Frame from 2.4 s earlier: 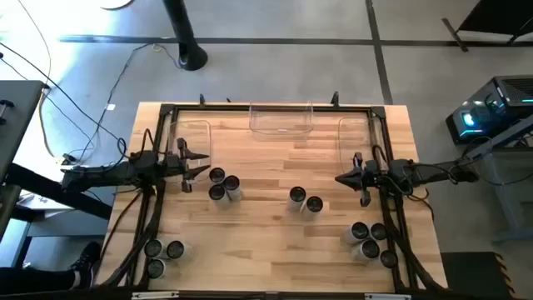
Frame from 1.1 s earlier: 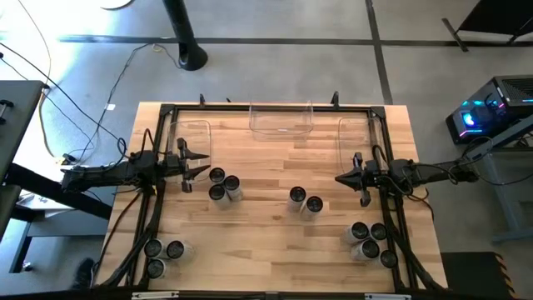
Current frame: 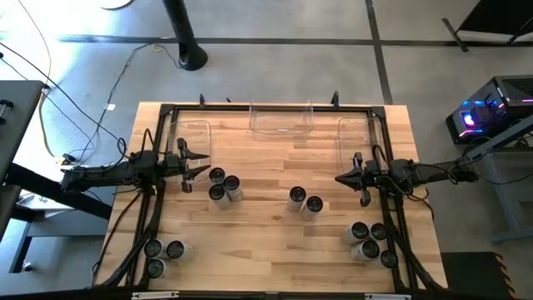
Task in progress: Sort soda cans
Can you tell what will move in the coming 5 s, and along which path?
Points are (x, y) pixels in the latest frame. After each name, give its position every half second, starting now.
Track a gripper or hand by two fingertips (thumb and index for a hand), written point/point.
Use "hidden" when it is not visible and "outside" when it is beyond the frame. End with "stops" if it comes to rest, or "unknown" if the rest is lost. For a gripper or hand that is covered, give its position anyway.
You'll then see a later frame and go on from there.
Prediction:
silver can with dark top: (233, 187) (233, 187) (233, 187) (233, 187) (233, 187) (233, 187) (233, 187) (234, 187) (241, 181) (260, 151) (260, 123)
robot's left gripper: (210, 157)/(211, 166) (207, 154)/(209, 162) (190, 154)/(189, 165) (235, 155)/(234, 165) (258, 158)/(257, 176) (244, 167)/(242, 186) (236, 170)/(236, 188) (233, 172)/(232, 189) (236, 174)/(236, 188) (262, 124)/(265, 138) (261, 94)/(264, 106)

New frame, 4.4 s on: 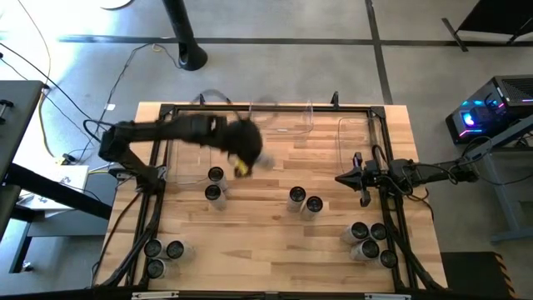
silver can with dark top: (261, 157) (260, 129) (258, 108) stops
human hand: outside outside (227, 286)/(228, 261) (225, 284)/(224, 256) (222, 293)/(217, 268) outside outside outside outside outside outside
robot's left gripper: (257, 142)/(259, 156) (263, 92)/(267, 104) (257, 97)/(260, 109) (253, 90)/(258, 105) (250, 81)/(255, 97) (260, 113)/(264, 133) (221, 151)/(228, 170) (214, 158)/(222, 173) (215, 163)/(222, 178) (217, 167)/(223, 183) (226, 162)/(229, 175)

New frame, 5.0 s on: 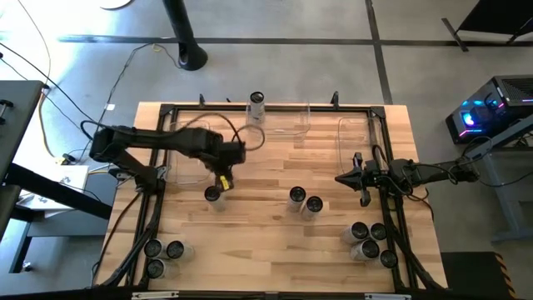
silver can with dark top: hidden hidden hidden hidden hidden (248, 162) (253, 154) (259, 132) (259, 112) (257, 113) (257, 117)
robot's left gripper: (226, 162)/(229, 175) (249, 156)/(246, 169) (253, 160)/(248, 174) (247, 149)/(246, 168) (241, 151)/(247, 169) (240, 148)/(250, 163) (243, 150)/(249, 161) (260, 120)/(260, 134) (250, 99)/(250, 112) (250, 103)/(251, 116) (250, 108)/(250, 121)

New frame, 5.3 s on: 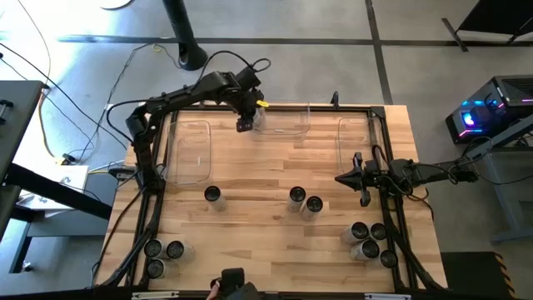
human hand: (220, 298)/(217, 283) (223, 298)/(219, 282) (222, 298)/(218, 279) (226, 298)/(222, 279) (242, 298)/(237, 287) (253, 298)/(248, 283) (252, 298)/(246, 284) (249, 298)/(242, 284) outside outside outside
robot's left gripper: (251, 109)/(252, 122) (252, 114)/(253, 126) (250, 112)/(252, 126) (252, 103)/(255, 118) (270, 102)/(272, 117) (271, 109)/(272, 118) (268, 112)/(269, 118) (265, 112)/(265, 118) (293, 131)/(293, 137) (252, 163)/(252, 163) (237, 147)/(237, 149)

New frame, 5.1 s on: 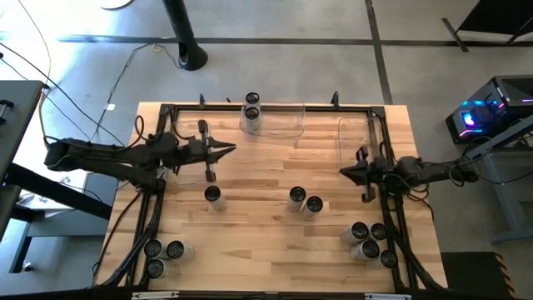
robot's left gripper: (236, 145)/(237, 146) (229, 169)/(229, 169) (227, 170)/(227, 170) stops
robot's right gripper: (340, 170)/(340, 170) (348, 172)/(348, 172) (304, 161)/(304, 158) (286, 184)/(291, 168) (288, 192)/(295, 176) (290, 188)/(297, 171) (296, 198)/(300, 181) (293, 198)/(298, 181) (292, 203)/(297, 186) (293, 200)/(297, 187) (306, 152)/(314, 139)

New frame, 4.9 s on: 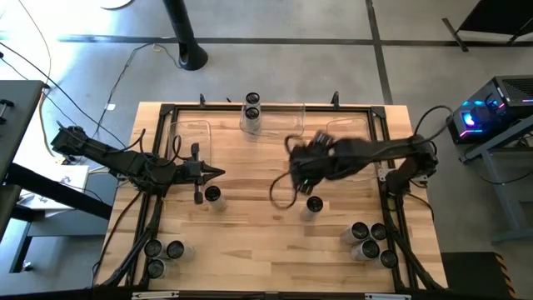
robot's right gripper: (300, 163)/(307, 149) (339, 127)/(349, 117) (354, 145)/(364, 137) (354, 141)/(365, 134) (357, 140)/(368, 134) (358, 142)/(370, 138) (358, 144)/(370, 139) (360, 143)/(376, 137) (343, 139)/(356, 129) (318, 207)/(323, 188) (344, 227)/(356, 211)

